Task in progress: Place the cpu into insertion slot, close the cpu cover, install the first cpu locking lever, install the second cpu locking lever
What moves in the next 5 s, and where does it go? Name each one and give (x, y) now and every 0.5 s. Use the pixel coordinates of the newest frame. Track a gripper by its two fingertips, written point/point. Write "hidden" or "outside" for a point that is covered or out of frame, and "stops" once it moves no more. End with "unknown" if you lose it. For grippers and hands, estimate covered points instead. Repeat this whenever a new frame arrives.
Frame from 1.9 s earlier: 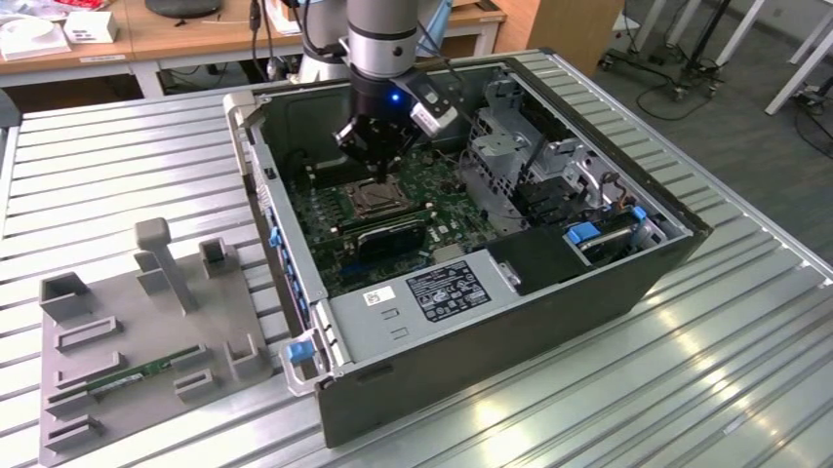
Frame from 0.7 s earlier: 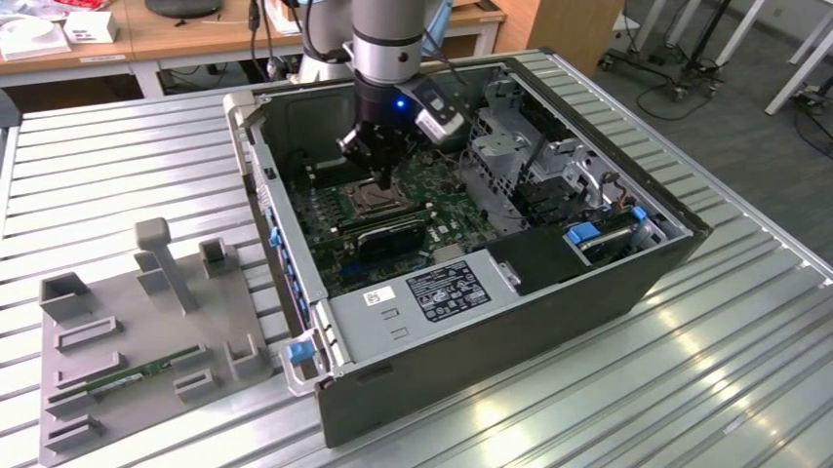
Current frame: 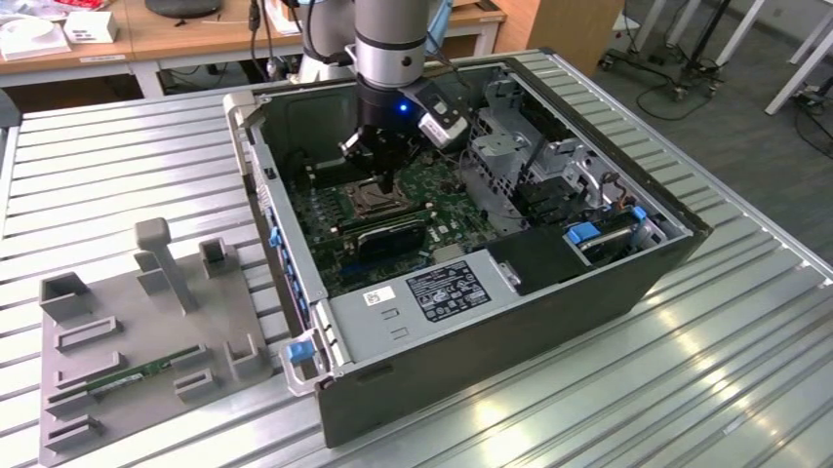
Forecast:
black robot gripper: (384, 194)/(391, 192) (385, 196)/(391, 194) (384, 197)/(391, 195) (383, 198)/(389, 196) (379, 199)/(385, 198) (375, 200)/(382, 199) (372, 201)/(378, 200) (368, 203)/(375, 202) stops

